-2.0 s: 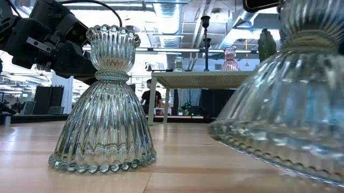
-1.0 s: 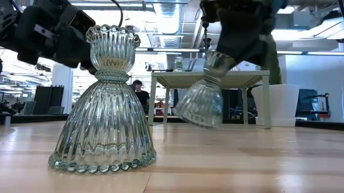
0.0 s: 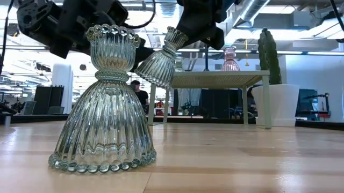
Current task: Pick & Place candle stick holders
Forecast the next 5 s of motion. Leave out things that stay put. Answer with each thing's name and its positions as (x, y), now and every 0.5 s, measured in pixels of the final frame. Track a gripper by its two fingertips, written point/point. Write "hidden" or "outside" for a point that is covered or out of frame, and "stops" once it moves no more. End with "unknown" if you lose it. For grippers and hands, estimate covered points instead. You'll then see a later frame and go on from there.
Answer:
clear ribbed glass candle holder: (162, 59) (161, 57) (160, 57) (160, 57) (160, 56) (156, 55) (156, 53) (156, 50) (156, 47) (157, 42) (158, 35)
robot's left gripper: (155, 57)/(144, 49) (170, 55)/(158, 42) (173, 54)/(162, 42) (172, 55)/(163, 43) (177, 53)/(169, 42) (179, 60)/(172, 48) (180, 58)/(174, 48) (180, 56)/(175, 48) (183, 47)/(178, 39) (177, 40)/(173, 33) (176, 28)/(174, 23)
robot's right gripper: (173, 45)/(174, 46) (173, 43)/(173, 44) (172, 43)/(173, 44) (172, 42)/(172, 43) (172, 41)/(173, 42) (168, 40)/(168, 41) (168, 40)/(168, 41) (168, 38)/(168, 40) (183, 12)/(184, 16) outside outside

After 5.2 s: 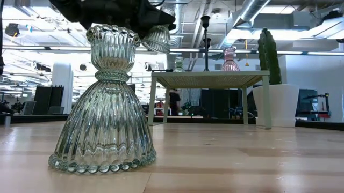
clear ribbed glass candle holder: (159, 32) (166, 43) (172, 53) (173, 62) stops
robot's left gripper: (175, 29)/(174, 25) (177, 24)/(178, 21) (179, 50)/(181, 48) (179, 60)/(181, 58) (179, 60)/(182, 58) (178, 63)/(182, 60) (174, 68)/(180, 64) (158, 57)/(161, 51) (129, 63)/(124, 54) (107, 58)/(106, 57) (111, 55)/(111, 55)
robot's right gripper: outside (266, 18)/(266, 18) (261, 23)/(261, 23) (257, 25)/(257, 25) (256, 26)/(256, 26) (256, 25)/(256, 25) (256, 25)/(256, 25) (256, 24)/(256, 24) (251, 16)/(251, 16) (250, 14)/(250, 14) (254, 17)/(254, 17)

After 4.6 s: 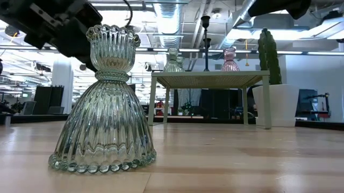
robot's left gripper: (104, 55)/(104, 55) (114, 52)/(114, 52) (113, 54)/(113, 54) (115, 69)/(115, 69) (124, 75)/(123, 75) (117, 82)/(117, 82) (102, 101)/(102, 101) (89, 86)/(89, 86) (100, 104)/(81, 101) (134, 109)/(90, 95) (141, 98)/(76, 86)
robot's right gripper: (250, 14)/(250, 14) (257, 23)/(257, 23) (229, 22)/(229, 22) (218, 49)/(218, 49) (223, 49)/(223, 49) (224, 49)/(224, 49) (224, 50)/(224, 50) (225, 51)/(225, 51) (225, 52)/(225, 52) (226, 55)/(226, 55) (228, 58)/(228, 58)

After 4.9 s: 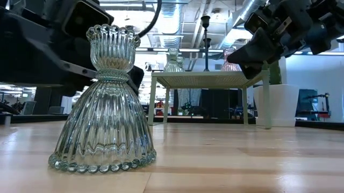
clear ribbed glass candle holder: (106, 102) (106, 102) (107, 102) (110, 102) (122, 102) (145, 100) (150, 96) (161, 65) (177, 40) (189, 42) (190, 56)
robot's left gripper: (136, 97)/(67, 83) (145, 81)/(58, 59) (160, 78)/(87, 56) (173, 107)/(102, 97) (167, 96)/(122, 83) (171, 94)/(156, 90) (176, 94)/(168, 86) (178, 40)/(176, 33) (181, 35)/(183, 30) (195, 44)/(198, 41) (192, 54)/(196, 51)
robot's right gripper: (228, 59)/(228, 59) (230, 57)/(230, 57) (233, 54)/(233, 54) (233, 54)/(233, 54) (233, 54)/(233, 54) (233, 54)/(233, 54) (233, 55)/(233, 55) (235, 59)/(235, 59) (235, 61)/(235, 61) (236, 70)/(236, 70) (236, 70)/(236, 70)

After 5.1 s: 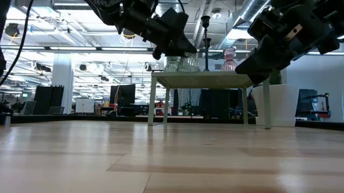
robot's left gripper: (190, 56)/(194, 54) (186, 60)/(190, 58) (189, 58)/(193, 55) (191, 59)/(196, 57) (193, 62)/(198, 60) (195, 60)/(200, 58) (193, 60)/(200, 58) (195, 56)/(201, 53) (195, 50)/(202, 47) (196, 24)/(201, 18) (199, 18)/(200, 16)
robot's right gripper: (236, 70)/(236, 70) (236, 70)/(236, 70) (234, 71)/(234, 71) (234, 71)/(234, 71) (235, 71)/(235, 71) (235, 72)/(235, 72) (235, 72)/(235, 72) (235, 72)/(235, 72) (235, 72)/(235, 72) (234, 71)/(234, 71) (217, 53)/(217, 53)

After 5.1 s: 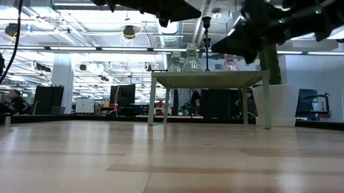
robot's left gripper: (199, 18)/(199, 18) (186, 28)/(186, 28) (169, 19)/(169, 19) (168, 19)/(168, 19) (168, 20)/(168, 20) (151, 24)/(151, 24) (118, 8)/(118, 8) (115, 11)/(115, 11) stops
robot's right gripper: (212, 50)/(212, 50) (186, 51)/(186, 51) (186, 57)/(186, 57) (188, 62)/(188, 62) (189, 47)/(189, 47) (221, 24)/(221, 24) (253, 7)/(253, 7) outside outside (287, 12)/(287, 12) (283, 31)/(283, 31)

